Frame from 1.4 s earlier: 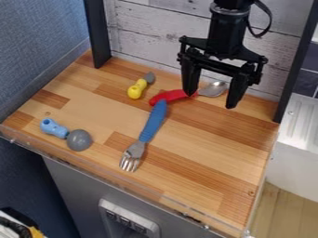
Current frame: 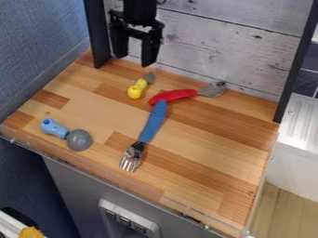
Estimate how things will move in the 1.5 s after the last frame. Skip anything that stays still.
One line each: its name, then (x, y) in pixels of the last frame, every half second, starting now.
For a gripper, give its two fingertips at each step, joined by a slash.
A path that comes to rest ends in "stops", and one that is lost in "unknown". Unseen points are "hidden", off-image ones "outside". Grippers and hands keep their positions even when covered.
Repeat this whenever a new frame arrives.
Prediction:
black robot gripper: (121, 58)/(146, 66) (123, 76)/(148, 85) (132, 85)/(153, 96) (138, 84)/(155, 93)

